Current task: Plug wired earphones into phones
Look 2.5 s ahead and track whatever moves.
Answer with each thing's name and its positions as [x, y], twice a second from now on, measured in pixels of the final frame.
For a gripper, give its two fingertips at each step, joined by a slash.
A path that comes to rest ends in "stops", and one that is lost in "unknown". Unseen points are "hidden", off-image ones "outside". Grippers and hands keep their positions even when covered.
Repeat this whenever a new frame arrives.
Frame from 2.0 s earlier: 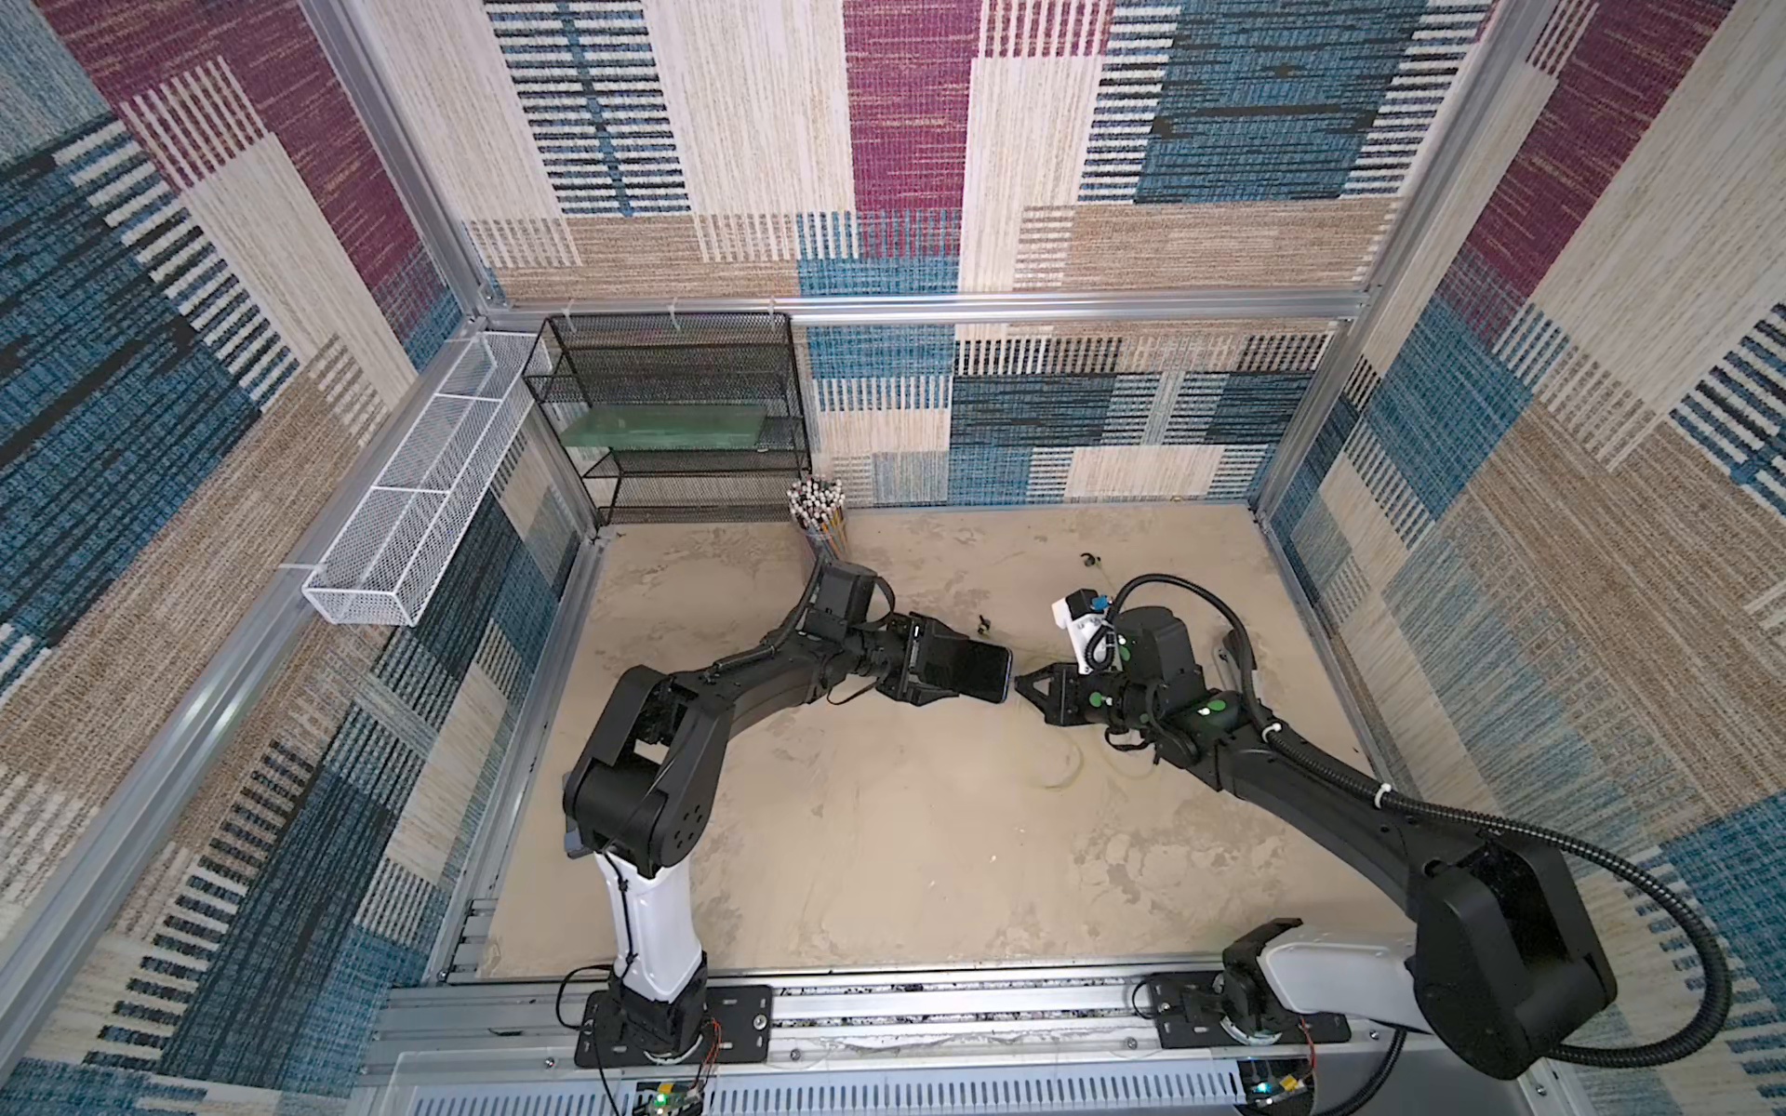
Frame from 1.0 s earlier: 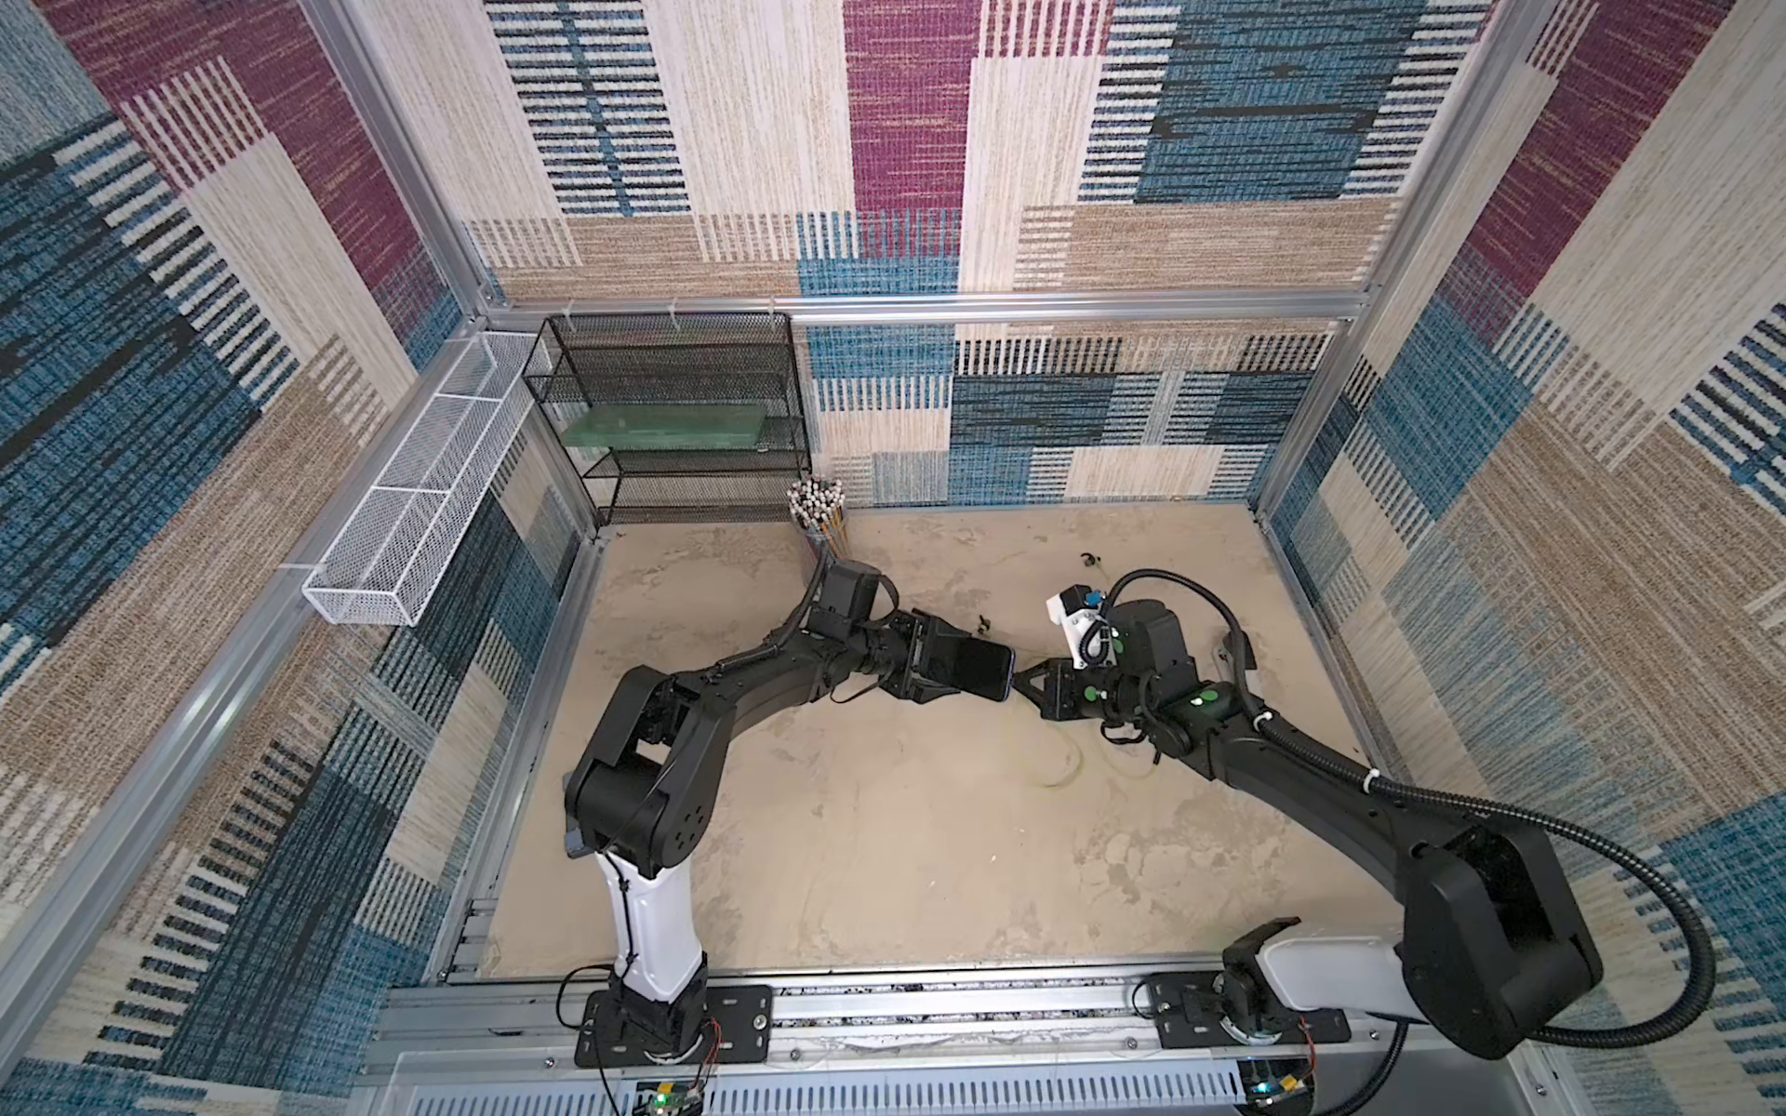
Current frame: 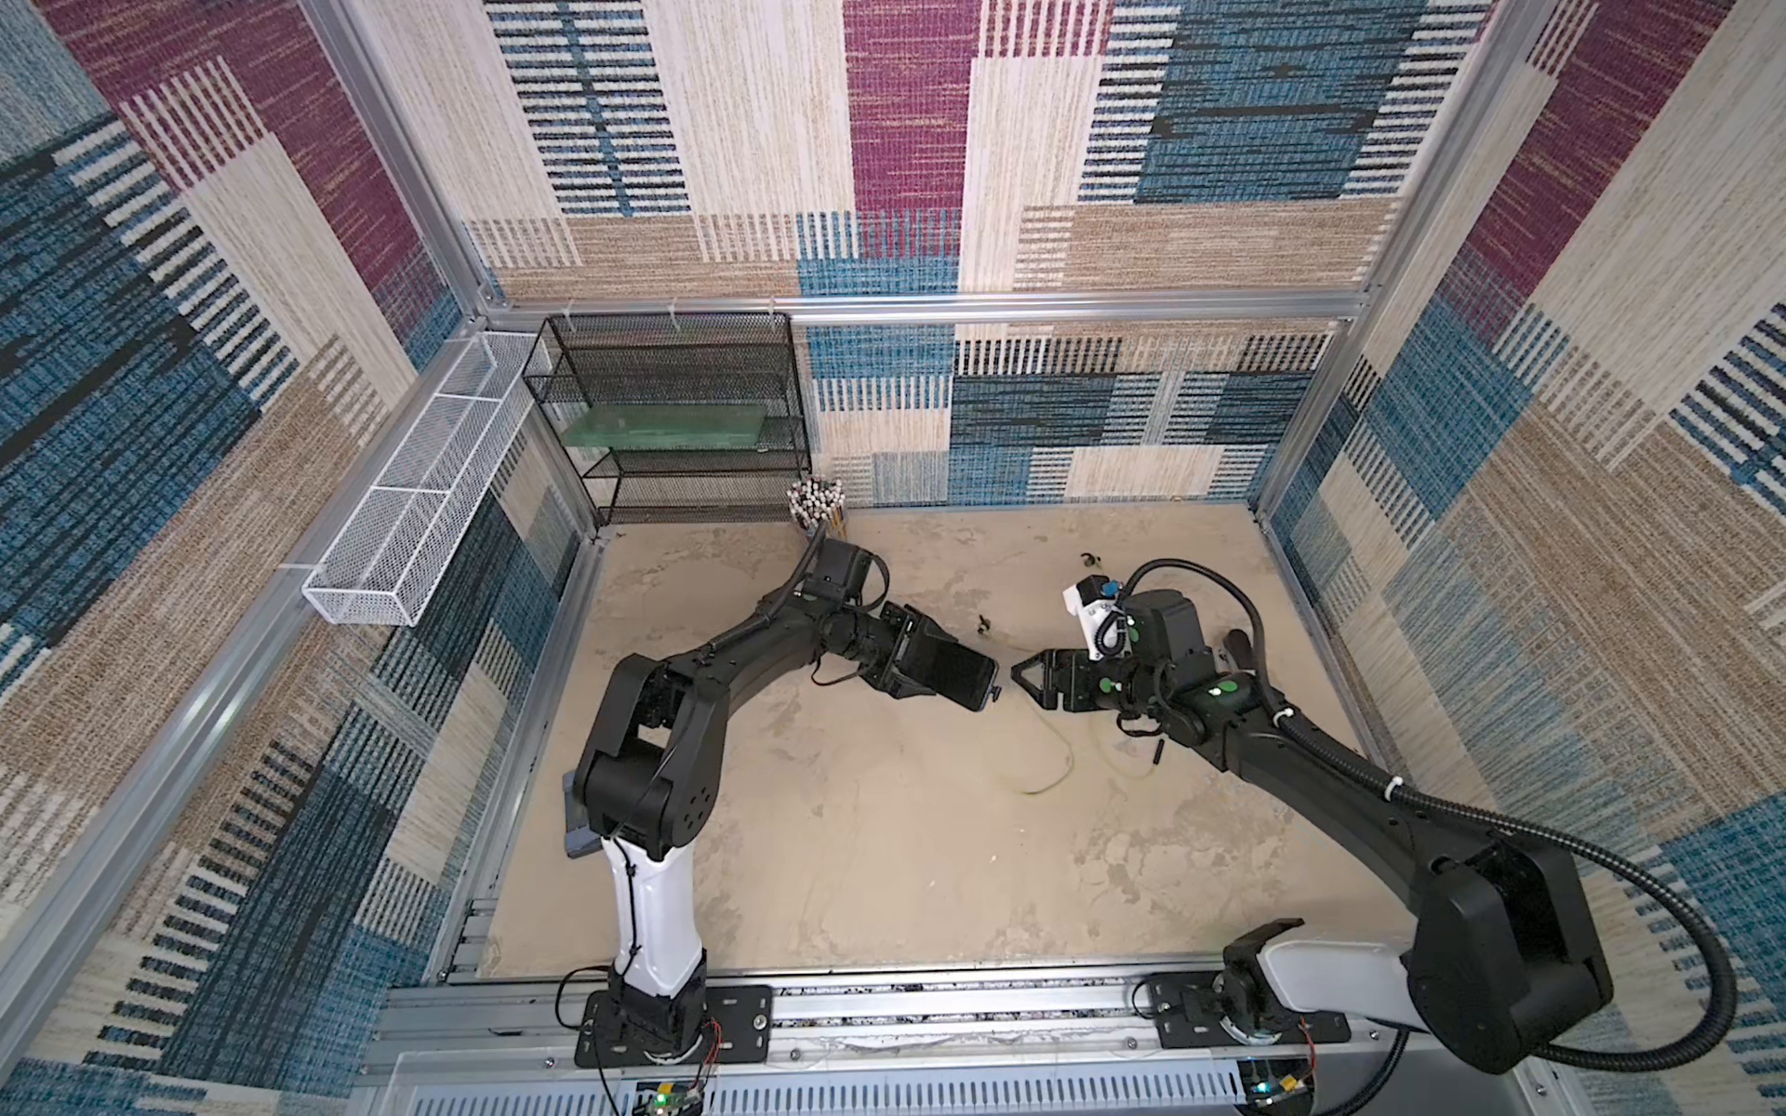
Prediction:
black smartphone: [949, 667] [879, 728] [866, 739] stops
yellow-green wired earphones: [1072, 695] [1032, 709] [1022, 719] stops
robot's left gripper: [935, 684]/[953, 641] [860, 740]/[896, 711] [837, 753]/[888, 720] [768, 668]/[836, 638] [658, 693]/[731, 679] [647, 688]/[718, 677]
robot's right gripper: [1015, 672]/[1056, 671] [1081, 675]/[1137, 683] [1089, 668]/[1153, 674] [1126, 668]/[1194, 671] [1165, 652]/[1235, 660] [1171, 643]/[1239, 651]

